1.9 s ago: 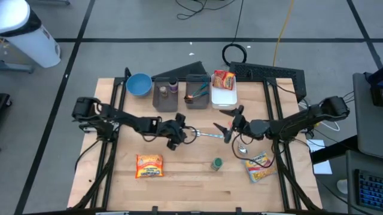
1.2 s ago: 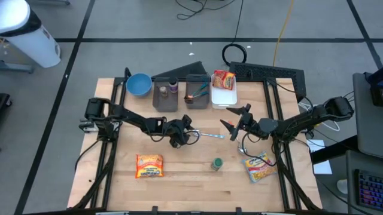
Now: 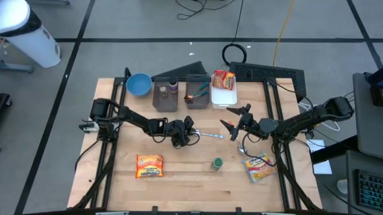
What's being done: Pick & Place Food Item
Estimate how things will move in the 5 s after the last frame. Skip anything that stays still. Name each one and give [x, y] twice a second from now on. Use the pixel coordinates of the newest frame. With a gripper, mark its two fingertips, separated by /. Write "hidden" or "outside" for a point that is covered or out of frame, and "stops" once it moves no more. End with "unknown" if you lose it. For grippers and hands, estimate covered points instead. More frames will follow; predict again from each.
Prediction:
blue-handled spoon: [207, 134] [208, 131] [209, 127] [212, 128] [215, 132] [215, 130] [214, 128] [214, 128] [214, 128] [214, 127] [212, 125]
robot's left gripper: [195, 131]/[193, 134] [194, 132]/[194, 133] [194, 131]/[194, 131] [199, 133]/[199, 133] [198, 136]/[198, 136] [198, 132]/[198, 132] [197, 132]/[197, 132] [198, 130]/[198, 130] [199, 129]/[199, 129] [199, 126]/[199, 128] [198, 117]/[196, 127]
robot's right gripper: [220, 120]/[226, 109] [220, 120]/[226, 109] [220, 120]/[226, 109] [220, 122]/[225, 110] [217, 129]/[220, 116] [215, 136]/[216, 124] [215, 133]/[216, 123] [216, 131]/[216, 125] [216, 128]/[216, 127] stops

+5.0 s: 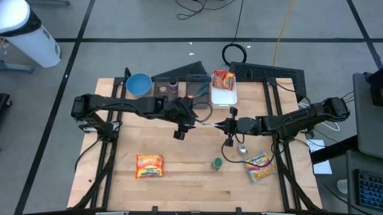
blue-handled spoon: [212, 125] [218, 113] [216, 102] [193, 97] [194, 91] [194, 93] [194, 94] [194, 94] [194, 94] [194, 94] [197, 92]
robot's left gripper: [198, 117]/[196, 127] [185, 108]/[184, 119] [184, 112]/[182, 123] [184, 117]/[181, 127] stops
robot's right gripper: [215, 125]/[215, 124] [213, 112]/[214, 111] [212, 101]/[212, 100] [201, 98]/[201, 97] [202, 93]/[202, 92] [205, 92]/[206, 91] [202, 91]/[202, 90] [203, 92]/[203, 91] [203, 93]/[204, 93] stops

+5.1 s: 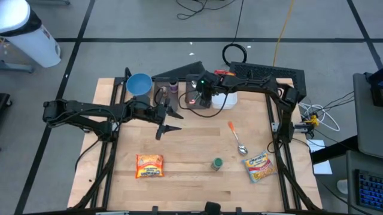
robot's left gripper: [184, 119]/[181, 129] [184, 117]/[182, 127] [185, 115]/[183, 125] [185, 117]/[183, 128] [188, 133]/[185, 144] [187, 146]/[185, 155] [188, 141]/[186, 151] [187, 133]/[186, 143] [186, 129]/[186, 139] stops
robot's right gripper: [202, 96]/[204, 90] [196, 93]/[199, 85] [216, 105]/[218, 96] [232, 119]/[230, 111] [225, 140]/[222, 131] [224, 143]/[221, 135] [223, 144]/[223, 136] [231, 137]/[235, 131] [230, 135]/[234, 129] [235, 136]/[240, 130] [235, 139]/[240, 134]

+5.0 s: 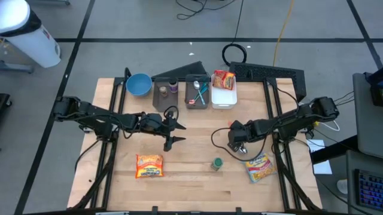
orange-handled spoon: [238, 139] [238, 139] [237, 139] [237, 140] [234, 138] [226, 135] [218, 136] [214, 139] [212, 141] stops
robot's left gripper: [186, 129]/[186, 139] [186, 129]/[186, 139] [186, 129]/[186, 139] [186, 129]/[186, 139] [186, 129]/[186, 139] [187, 122]/[187, 133] [192, 121]/[191, 131] [197, 131]/[195, 140] [200, 132]/[197, 141] stops
robot's right gripper: [235, 139]/[240, 134] [235, 140]/[240, 134] [235, 143]/[240, 137] [237, 142]/[238, 142] [235, 141]/[235, 141] [226, 136]/[226, 136] [216, 140]/[216, 140] [214, 141]/[214, 141] [213, 143]/[213, 142] stops

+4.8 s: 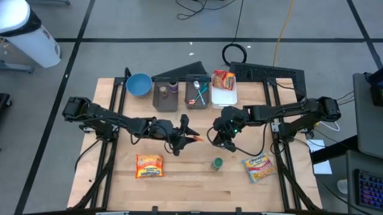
orange-handled spoon: [211, 143] [211, 143] [210, 144] [210, 144] [209, 143] [207, 141] [201, 127] [195, 104] [190, 88] [195, 91] [197, 94]
robot's left gripper: [200, 135]/[198, 140] [199, 135]/[198, 139] [199, 139]/[198, 141] [200, 143]/[199, 144] [199, 144]/[199, 144] [198, 143]/[198, 143] [194, 131]/[194, 132] [191, 103]/[191, 104] [189, 91]/[189, 91] [194, 95]/[194, 96] [197, 98]/[197, 99]
robot's right gripper: [213, 145]/[213, 144] [213, 145]/[213, 144] [213, 145]/[213, 145] [213, 145]/[213, 145] [212, 144]/[212, 143] [208, 140]/[207, 133] [207, 123]/[208, 114] [217, 120]/[219, 111] [222, 124]/[223, 117] stops

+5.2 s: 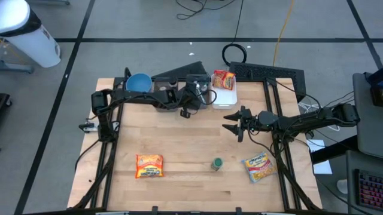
robot's left gripper: [197, 99]/[197, 100] [195, 102]/[194, 104] [194, 98]/[193, 104] [199, 90]/[198, 98] [204, 94]/[202, 103] [192, 107]/[190, 116] [177, 130]/[175, 139] [160, 149]/[159, 157] [143, 167]/[144, 173] [141, 174]/[144, 178] [133, 172]/[138, 175]
robot's right gripper: [222, 125]/[223, 118] [222, 125]/[223, 118] [222, 125]/[223, 118] [222, 124]/[223, 118] [222, 124]/[223, 118] [222, 123]/[223, 116] [222, 128]/[222, 121] [219, 137]/[218, 130] [218, 143]/[217, 136] [220, 154]/[218, 147] [222, 158]/[220, 150]

